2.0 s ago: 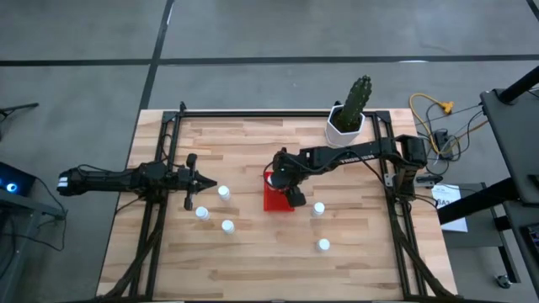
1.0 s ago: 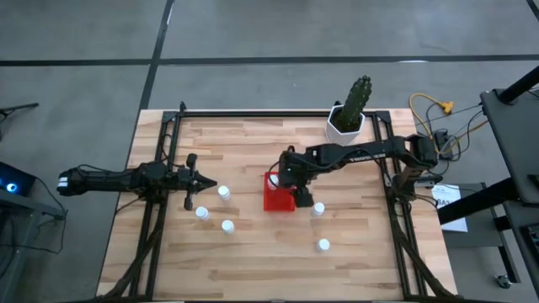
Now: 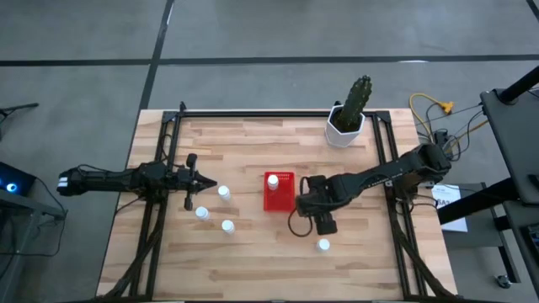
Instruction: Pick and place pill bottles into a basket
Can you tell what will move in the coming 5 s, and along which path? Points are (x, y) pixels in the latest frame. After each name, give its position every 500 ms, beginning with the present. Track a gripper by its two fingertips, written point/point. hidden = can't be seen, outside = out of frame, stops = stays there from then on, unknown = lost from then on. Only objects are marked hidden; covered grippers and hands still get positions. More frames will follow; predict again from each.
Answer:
white pill bottle: hidden hidden (318, 209) (318, 209) hidden hidden hidden hidden hidden hidden (286, 185)
robot's right gripper: (315, 215)/(313, 204) (318, 211)/(315, 201) (319, 213)/(317, 203) (318, 213)/(316, 203) (318, 215)/(315, 205) (318, 213)/(316, 206) (317, 213)/(315, 205) (311, 205)/(309, 197) (304, 198)/(302, 190) (295, 192)/(292, 184) (288, 187)/(286, 180)

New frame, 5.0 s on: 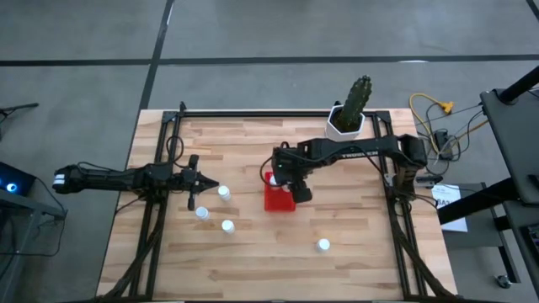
robot's right gripper: (288, 187)/(286, 180) (286, 184)/(284, 177) (287, 184)/(285, 177) (285, 181)/(284, 174) (288, 182)/(287, 175) (287, 182)/(285, 174) (288, 181)/(286, 172) (286, 179)/(284, 169) (287, 181)/(287, 171) (282, 203)/(280, 192) (293, 221)/(290, 210)

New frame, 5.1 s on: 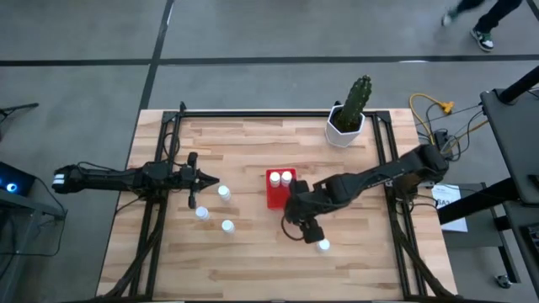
robot's right gripper: (295, 224)/(292, 213) (316, 238)/(313, 227) (324, 247)/(321, 236) (328, 252)/(324, 241) (324, 251)/(320, 240) (325, 252)/(321, 241) (325, 253)/(321, 244) (322, 249)/(318, 242) (307, 224)/(303, 217) (294, 201)/(291, 194) (289, 194)/(286, 187)

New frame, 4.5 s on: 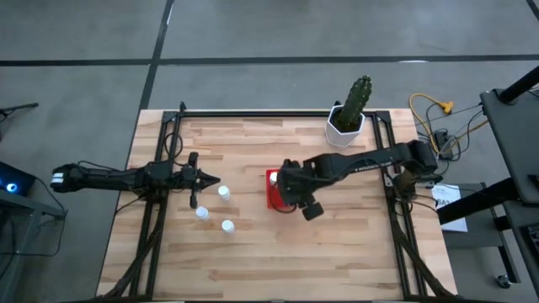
robot's left gripper: (221, 181)/(221, 181) (221, 181)/(221, 181) (221, 181)/(221, 181) (220, 180)/(220, 180) (220, 180)/(220, 180) (221, 180)/(221, 180) (221, 180)/(221, 180) (221, 180)/(221, 180) (220, 174)/(220, 174) (219, 171)/(219, 171) (218, 169)/(218, 169)
robot's right gripper: (294, 201)/(291, 194) (289, 194)/(286, 187) (290, 194)/(287, 187) (290, 189)/(287, 181) (291, 189)/(287, 180) (291, 185)/(288, 175) (291, 184)/(288, 174) (288, 181)/(286, 170) (264, 188)/(261, 176) (268, 195)/(264, 184) (299, 180)/(297, 167)

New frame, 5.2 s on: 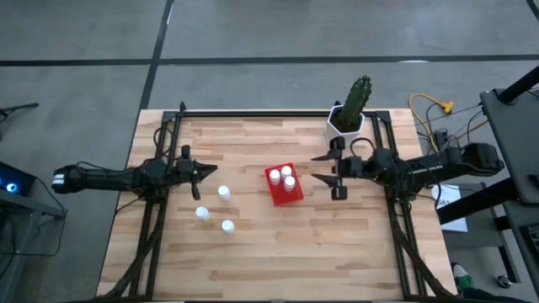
robot's left gripper: (218, 168)/(218, 168) (218, 167)/(218, 167) (218, 167)/(218, 167) (218, 167)/(218, 167) (219, 175)/(219, 175) (219, 182)/(219, 182) (220, 182)/(220, 182) (220, 182)/(220, 182) (221, 181)/(221, 181) (225, 180)/(225, 180) (228, 186)/(228, 186)
robot's right gripper: (311, 173)/(311, 160) (329, 164)/(330, 151) (344, 160)/(344, 148) (349, 162)/(349, 150) (344, 169)/(343, 158) (343, 172)/(343, 166) (345, 169)/(344, 168) (342, 170)/(342, 170) stops

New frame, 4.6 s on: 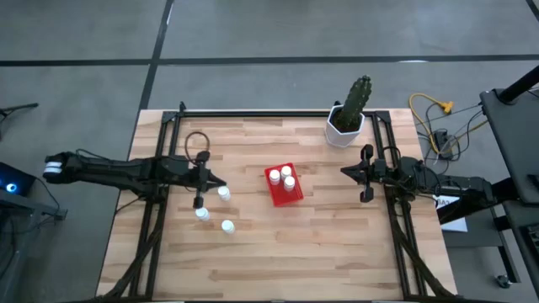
robot's left gripper: (226, 183)/(226, 183) (229, 187)/(229, 187) (233, 205)/(233, 205) (234, 212)/(234, 212) (228, 219)/(228, 219) (228, 224)/(228, 224) (225, 223)/(225, 223) (225, 223)/(225, 223) (226, 223)/(226, 223) (226, 221)/(224, 224) (229, 214)/(224, 227)

